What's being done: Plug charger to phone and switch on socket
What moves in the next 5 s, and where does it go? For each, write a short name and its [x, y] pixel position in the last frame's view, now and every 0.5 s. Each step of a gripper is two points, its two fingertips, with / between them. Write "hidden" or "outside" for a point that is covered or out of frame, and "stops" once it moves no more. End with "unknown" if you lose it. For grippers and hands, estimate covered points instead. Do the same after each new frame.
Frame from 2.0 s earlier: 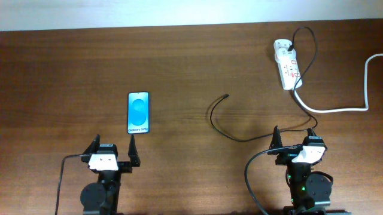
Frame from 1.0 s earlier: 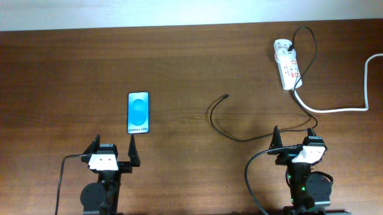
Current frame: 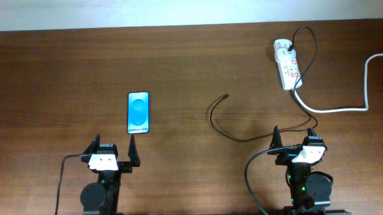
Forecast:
robot's left gripper: [100, 135]/[132, 135] [98, 139]/[132, 141] [92, 144]/[130, 149] [108, 112]/[140, 112] [114, 116]/[142, 109] [114, 118]/[141, 107] [123, 111]/[153, 105] [130, 109]/[158, 107] [126, 113]/[153, 113] [121, 114]/[148, 112] [126, 112]/[152, 114]

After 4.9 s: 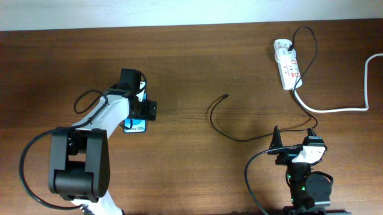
blue-screen smartphone: [136, 112] [135, 112] [135, 112] [136, 112] [136, 112] [133, 113] [132, 113] [132, 113] [135, 124] [145, 135] [149, 123]
robot's left gripper: [126, 111]/[152, 113] [124, 108]/[150, 110] [126, 105]/[152, 107] [123, 113]/[148, 113] [123, 113]/[148, 113] [123, 116]/[146, 115] [124, 116]/[144, 115] [124, 115]/[144, 115] [126, 124]/[146, 123] [138, 136]/[157, 132] [141, 125]/[160, 121]

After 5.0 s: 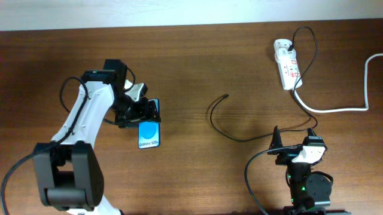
blue-screen smartphone: [149, 123] [154, 121] [159, 123] [156, 119] [153, 115] [150, 111] [155, 114] [161, 116] stops
robot's left gripper: [141, 125]/[160, 121] [147, 123]/[165, 117] [151, 126]/[168, 118] [146, 121]/[164, 116] [142, 117]/[160, 106] [140, 118]/[157, 103] [144, 120]/[160, 105] [155, 122]/[169, 106] stops
robot's right gripper: [277, 127]/[308, 129] [277, 127]/[308, 129] [277, 127]/[308, 129] [277, 127]/[308, 129] [277, 127]/[308, 129] [277, 127]/[308, 129] [277, 127]/[308, 129] [277, 127]/[308, 129] [277, 127]/[308, 129] [255, 135]/[280, 128] [232, 177]/[233, 166]

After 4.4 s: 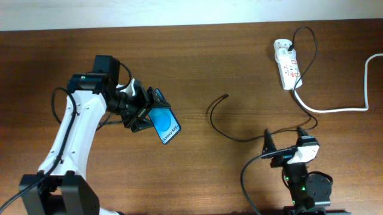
blue-screen smartphone: [163, 116] [161, 114] [159, 113] [157, 112] [159, 112] [162, 111] [164, 112] [165, 114] [165, 116] [170, 121] [175, 122]
robot's left gripper: [155, 123]/[169, 106] [156, 122]/[169, 105] [156, 118]/[169, 102] [153, 119]/[166, 100] [155, 118]/[167, 98] [158, 117]/[169, 97] [157, 115]/[168, 95] [163, 115]/[174, 96] [164, 112]/[173, 98] [160, 114]/[178, 94] [135, 120]/[160, 121]
robot's right gripper: [265, 130]/[295, 127] [232, 177]/[233, 166] [232, 173]/[235, 161] [239, 155]/[253, 149] [223, 138]/[239, 125] [166, 120]/[185, 111] [163, 112]/[176, 108] [168, 110]/[174, 109] [171, 117]/[172, 117] [176, 122]/[177, 122] [190, 123]/[190, 123]

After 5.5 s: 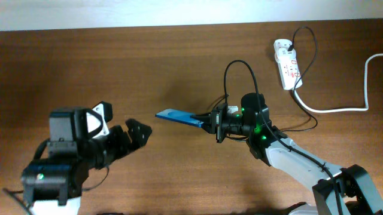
blue-screen smartphone: [181, 118] [177, 114] [173, 110] [170, 107] [170, 104] [169, 103] [166, 102] [158, 108] [152, 117] [151, 122] [151, 123]
robot's left gripper: [126, 143]/[150, 129] [153, 131]/[160, 101] [166, 119]/[173, 91] [167, 110]/[170, 93] [166, 104]/[168, 97] [167, 101]/[168, 98] [167, 102]/[167, 100] [156, 101]/[156, 101] [149, 117]/[150, 116] [149, 118]/[149, 118] [150, 120]/[150, 120]
robot's right gripper: [192, 118]/[192, 119] [194, 114]/[194, 114] [183, 104]/[183, 104] [174, 109]/[174, 109] [175, 106]/[175, 107] [176, 105]/[176, 106] [176, 105]/[176, 109] [181, 116]/[183, 131] [190, 132]/[212, 137] [238, 125]/[267, 133] [221, 94]/[237, 112]

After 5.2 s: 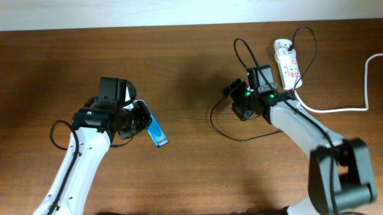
blue-screen smartphone: [151, 123] [152, 123] [153, 122] [159, 113] [173, 86] [178, 72] [183, 71] [188, 76] [190, 79] [186, 76] [186, 74]
black charger cable: [278, 99] [278, 99] [278, 99] [280, 104] [282, 112] [278, 111] [275, 105] stops
robot's left gripper: [150, 120]/[150, 120] [150, 120]/[150, 120] [150, 121]/[150, 120] [159, 111]/[160, 111] [177, 88]/[177, 88] [177, 68]/[177, 68] [184, 66]/[184, 66] [191, 76]/[191, 76] [192, 76]/[192, 76] [183, 71]/[183, 71] [189, 72]/[189, 72]
robot's right gripper: [221, 91]/[232, 108] [217, 92]/[224, 103] [219, 95]/[221, 97] [226, 115]/[226, 115] [228, 145]/[228, 145] [217, 138]/[217, 138] [210, 123]/[210, 123] [205, 126]/[205, 126] [204, 122]/[204, 122] stops

